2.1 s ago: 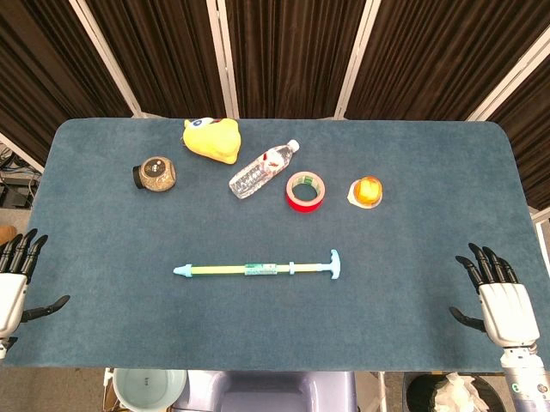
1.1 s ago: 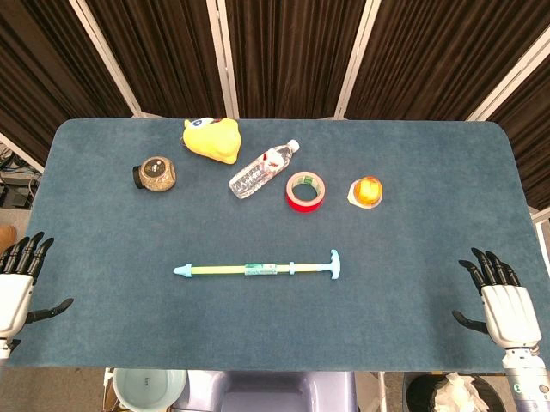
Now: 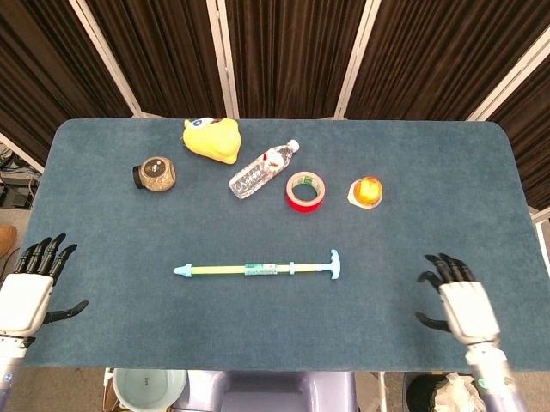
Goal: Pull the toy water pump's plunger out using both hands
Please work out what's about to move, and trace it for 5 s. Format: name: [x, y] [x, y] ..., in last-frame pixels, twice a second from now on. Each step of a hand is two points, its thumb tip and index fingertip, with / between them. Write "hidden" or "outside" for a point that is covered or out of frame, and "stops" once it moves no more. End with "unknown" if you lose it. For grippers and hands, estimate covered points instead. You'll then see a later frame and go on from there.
left robot hand: [88, 302]/[77, 245] [89, 302]/[80, 246] [89, 304]/[80, 247] [89, 304]/[79, 248] [90, 304]/[80, 249] [92, 303]/[82, 250] [101, 292]/[93, 246] [134, 263]/[129, 228] [175, 265]/[174, 236] [193, 267]/[193, 241] [201, 267]/[202, 243]
right robot hand: [416, 314]/[418, 279] [355, 286]/[361, 268] [321, 282]/[327, 268] [313, 279]/[315, 262] [319, 276]/[322, 262] [323, 277]/[326, 264] stops

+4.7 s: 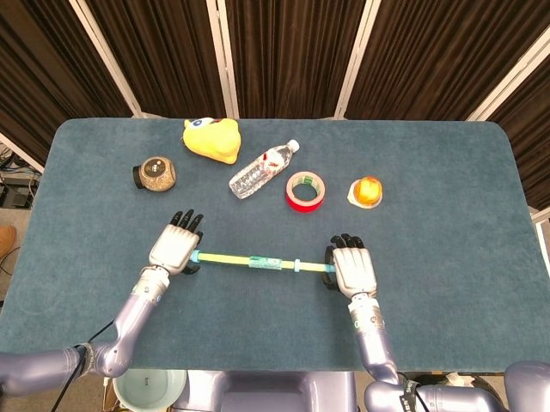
blue and yellow toy water pump: [265, 263] [264, 264] [265, 263] [272, 259] [276, 256] [276, 251] [279, 249] [282, 248] [290, 247] stops
left robot hand: [198, 267]/[198, 241] [203, 267]/[204, 244] [206, 265]/[205, 245] [202, 263]/[198, 248] [188, 268]/[184, 252] [172, 270]/[166, 254] [165, 268]/[159, 253] [163, 268]/[157, 254] [160, 277]/[169, 230] [147, 284]/[153, 226] [111, 302]/[105, 241]
right robot hand: [325, 275]/[327, 263] [324, 276]/[327, 264] [327, 275]/[330, 262] [339, 269]/[342, 256] [357, 260]/[362, 247] [377, 249]/[382, 236] [388, 245]/[395, 232] [397, 245]/[403, 232] [401, 252]/[408, 217] [401, 272]/[408, 231] [425, 305]/[435, 252]

